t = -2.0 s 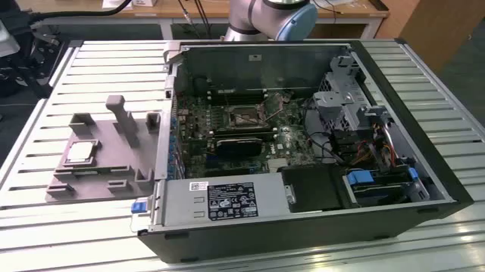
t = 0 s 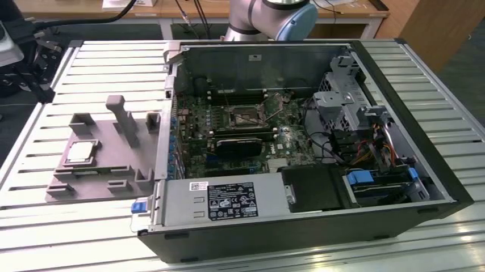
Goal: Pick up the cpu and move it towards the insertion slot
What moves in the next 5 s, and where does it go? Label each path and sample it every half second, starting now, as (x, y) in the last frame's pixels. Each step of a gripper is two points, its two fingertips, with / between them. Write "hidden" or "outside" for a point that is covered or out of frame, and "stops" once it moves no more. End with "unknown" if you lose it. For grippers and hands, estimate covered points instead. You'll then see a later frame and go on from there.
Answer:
gripper: (52, 99)/(52, 99) (54, 103)/(53, 103) (56, 107)/(56, 107) (58, 110)/(58, 110) (60, 114)/(60, 114) (62, 117)/(61, 117) (63, 121)/(63, 121) (64, 124)/(64, 124) (65, 127)/(65, 127) (67, 131)/(66, 131) (69, 134)/(69, 134)

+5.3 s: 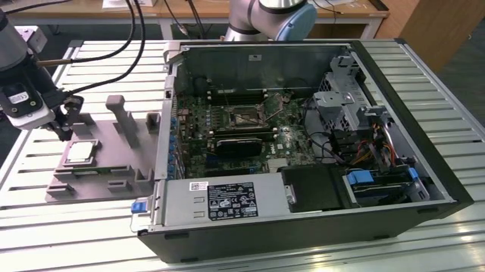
gripper: (70, 135)/(70, 135) (72, 138)/(72, 138) (74, 141)/(74, 141) (76, 144)/(76, 144) (77, 146)/(77, 146) (79, 148)/(79, 148) (80, 149)/(80, 149) stops

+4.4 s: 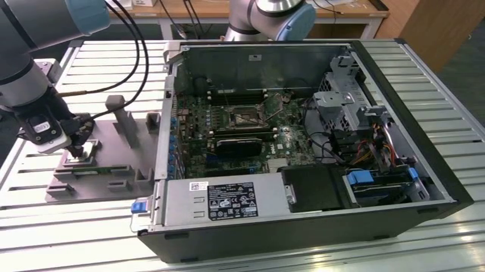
gripper: (81, 152)/(81, 152) (82, 152)/(81, 152) (86, 152)/(77, 153) (91, 151)/(71, 153) stops

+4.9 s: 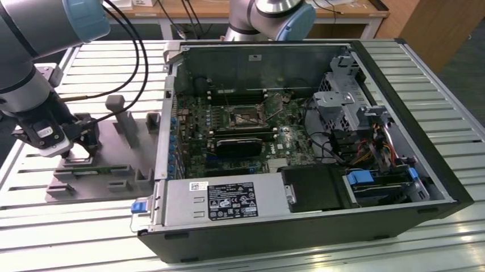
silver square CPU: (80, 152) (80, 151) (79, 150) (78, 149) (77, 148) (74, 146) (71, 143) (68, 139) (65, 136) (62, 133) (58, 129)
gripper: (94, 151)/(71, 153) (94, 151)/(71, 153) (93, 151)/(72, 153) (93, 151)/(71, 152) (91, 148)/(69, 150) (89, 146)/(67, 147) (86, 142)/(64, 144) (84, 139)/(61, 140) (81, 135)/(58, 137) (79, 132)/(55, 133) (76, 128)/(52, 130)

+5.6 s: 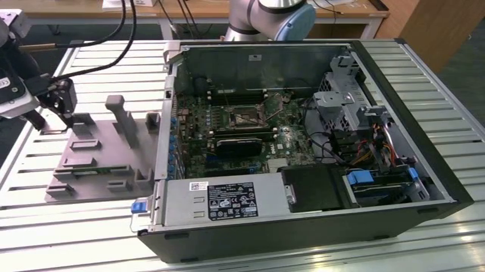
silver square CPU: (54, 123) (51, 119) (47, 114) (42, 110) (37, 103) (32, 97) (27, 92) (22, 86) (18, 81) (15, 76) (19, 75)
gripper: (72, 123)/(48, 125) (69, 119)/(44, 121) (66, 114)/(40, 116) (62, 109)/(35, 111) (58, 103)/(31, 105) (54, 97)/(25, 99) (50, 92)/(21, 94) (45, 86)/(16, 88) (41, 80)/(11, 82) (38, 76)/(7, 77) (38, 76)/(7, 77)

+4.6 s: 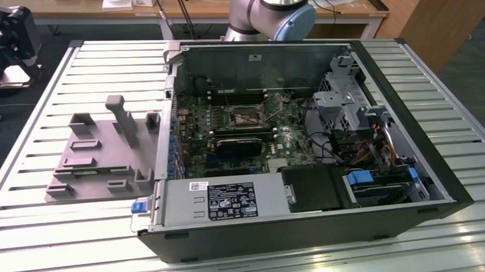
silver square CPU: (14, 76) (20, 75) (26, 75) (32, 75) (38, 75) (50, 74) (63, 74) (75, 73) (87, 73) (99, 73) (111, 72)
gripper: (38, 76)/(7, 77) (38, 76)/(7, 77) (44, 76)/(13, 77) (52, 75)/(22, 77) (61, 75)/(30, 77) (71, 75)/(41, 76) (83, 75)/(53, 76) (95, 74)/(65, 76) (106, 74)/(77, 75) (117, 74)/(88, 75) (128, 73)/(100, 75)

